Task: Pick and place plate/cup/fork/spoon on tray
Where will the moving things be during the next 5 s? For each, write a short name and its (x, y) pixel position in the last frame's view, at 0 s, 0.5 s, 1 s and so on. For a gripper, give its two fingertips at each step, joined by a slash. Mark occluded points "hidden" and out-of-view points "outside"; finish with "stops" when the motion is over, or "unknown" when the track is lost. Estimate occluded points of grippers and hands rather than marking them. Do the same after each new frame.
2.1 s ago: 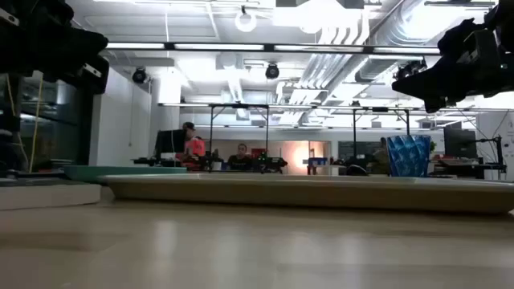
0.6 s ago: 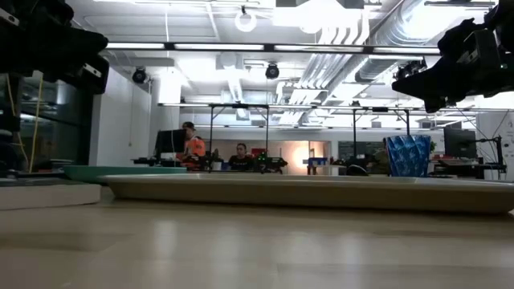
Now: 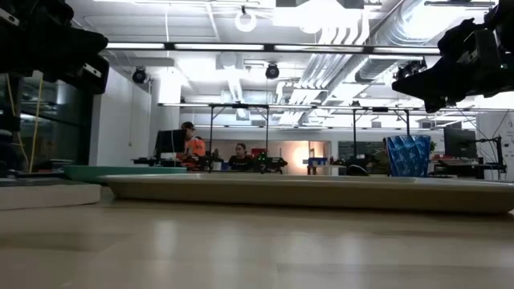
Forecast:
robot's left gripper: (102, 39)/(101, 39) (102, 39)/(101, 39) (102, 39)/(101, 39) (102, 33)/(102, 33) (140, 35)/(135, 27) (150, 109)/(153, 103) (139, 152)/(148, 151) (125, 177)/(133, 180) (120, 185)/(127, 190) (121, 185)/(127, 190) (126, 184)/(130, 187)

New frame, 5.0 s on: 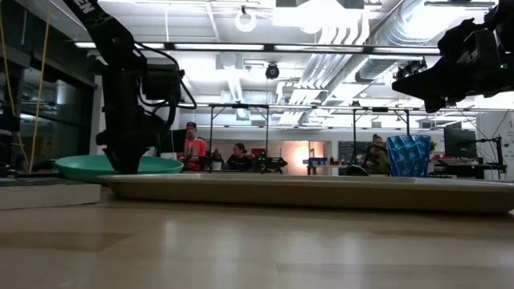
teal plate: (119, 169) (114, 169) (114, 169) (115, 169) (119, 162) (136, 130) (160, 90) (179, 89) (228, 105) (293, 127) (290, 165)
robot's left gripper: (126, 184)/(130, 186) (127, 183)/(128, 183) (128, 182)/(128, 182) (129, 182)/(129, 182) (137, 160)/(137, 160) (165, 112)/(165, 112) (181, 72)/(181, 72) (190, 72)/(190, 72) (242, 73)/(242, 73) (299, 116)/(299, 116) (281, 173)/(281, 173)

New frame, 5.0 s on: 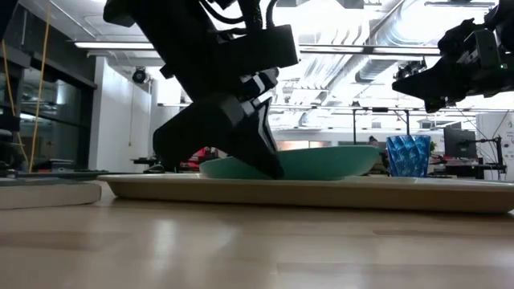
teal plate: (290, 165) (308, 169) (286, 174) stops
robot's left gripper: (281, 173)/(281, 173) (284, 180)/(284, 180) (269, 186)/(269, 186) (273, 185)/(273, 185) (276, 184)/(275, 185) (277, 181)/(274, 187) (278, 176)/(272, 192) (277, 175)/(270, 195) (278, 163)/(272, 181) (266, 69)/(260, 68) outside

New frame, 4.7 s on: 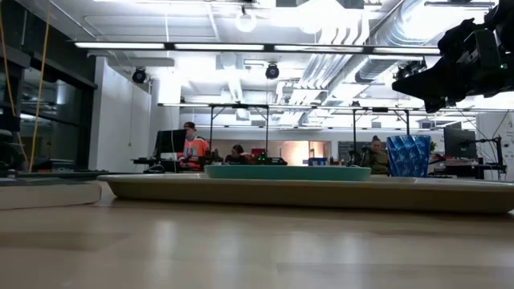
robot's left gripper: outside outside (170, 33)/(164, 17) (167, 21)/(162, 4) (159, 5)/outside stops
robot's right gripper: (392, 88)/(392, 88) (392, 88)/(392, 88) (392, 88)/(392, 88) (392, 88)/(392, 88) (392, 89)/(392, 89) (392, 58)/(392, 58) (393, 47)/(393, 47) (390, 46)/(389, 57) (371, 85)/(387, 92) (378, 136)/(395, 131) (392, 159)/(408, 151)

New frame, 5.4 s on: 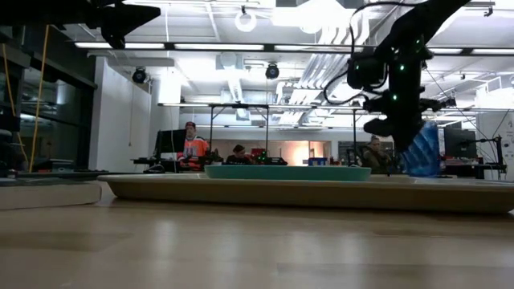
blue textured cup: (419, 150) (381, 118) (394, 150) (389, 154) stops
robot's left gripper: (159, 9)/outside (159, 9)/outside (159, 9)/outside (159, 9)/outside (159, 9)/outside (159, 12)/outside (160, 15)/outside (163, 23)/outside (30, 78)/outside outside outside
robot's right gripper: (400, 151)/(401, 150) (371, 112)/(371, 112) (385, 150)/(385, 150) (382, 154)/(382, 154) (379, 145)/(383, 143) (374, 102)/(379, 102) (377, 31)/(381, 36) stops

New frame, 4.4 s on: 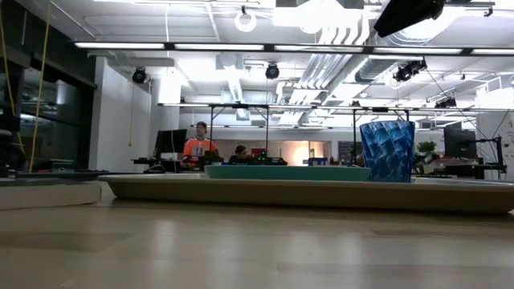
metal spoon: hidden hidden hidden hidden hidden (83, 18) (179, 35) (166, 60) (186, 77) (201, 86) (200, 81)
robot's left gripper: outside outside outside outside outside (98, 37)/(98, 37) (184, 36)/(184, 36) (164, 69)/(164, 69) (197, 89)/(197, 89) (204, 87)/(204, 87) (202, 84)/(202, 84)
robot's right gripper: (376, 29)/(379, 35) (376, 29)/(379, 35) (376, 29)/(380, 35) (376, 29)/(380, 35) (375, 28)/(379, 34) (355, 21)/(360, 30) (311, 71)/(318, 73) (265, 52)/(271, 59) (241, 73)/(247, 80) (241, 68)/(249, 74) (243, 63)/(251, 68)

